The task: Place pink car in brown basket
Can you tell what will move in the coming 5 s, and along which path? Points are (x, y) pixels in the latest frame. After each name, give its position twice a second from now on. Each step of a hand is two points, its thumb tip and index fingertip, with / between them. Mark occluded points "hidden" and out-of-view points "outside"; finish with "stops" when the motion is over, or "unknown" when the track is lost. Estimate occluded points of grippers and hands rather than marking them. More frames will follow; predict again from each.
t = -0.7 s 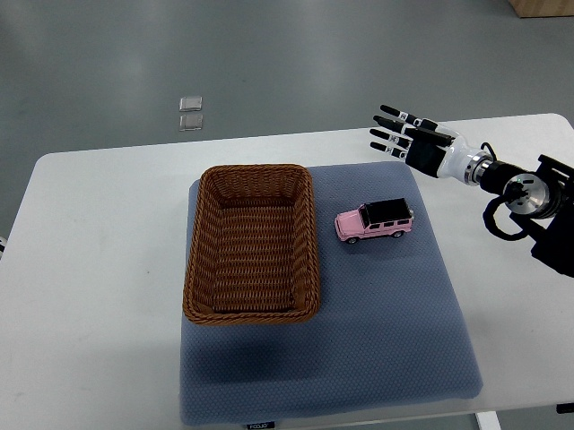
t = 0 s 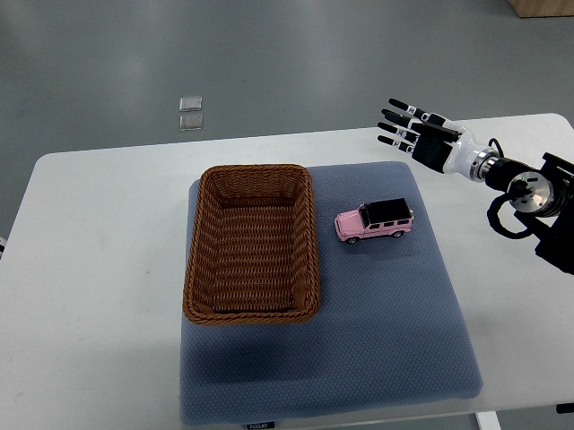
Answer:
pink toy car: (374, 220) (374, 220) (374, 220) (374, 220) (374, 220) (374, 220) (374, 220) (374, 220) (374, 213) (357, 184) (313, 171)
black and white robot hand: (413, 126)/(389, 101) (402, 156)/(380, 121) (390, 185)/(370, 141) (407, 213)/(364, 167) (399, 220)/(357, 174) (394, 240)/(360, 191) (387, 240)/(355, 198) (380, 238)/(352, 203) (378, 229)/(353, 199) (362, 200)/(338, 170) (320, 185)/(293, 154)

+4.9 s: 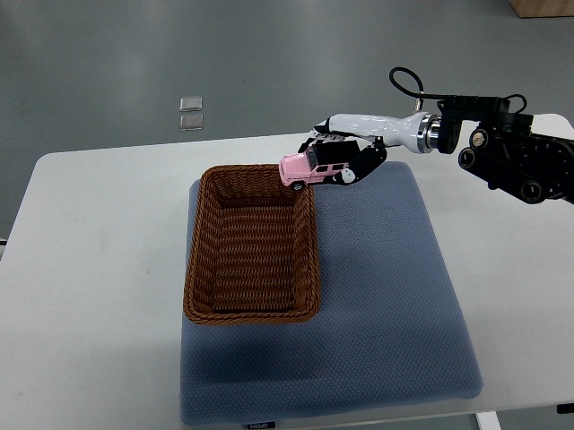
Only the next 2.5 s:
pink toy car: (318, 166) (294, 191) (270, 217) (256, 236) stops
black and white robot hand: (326, 180)/(300, 150) (300, 202)/(270, 169) (274, 225)/(240, 188) (273, 230)/(231, 180) (322, 174)/(295, 129) (362, 146)/(334, 114)

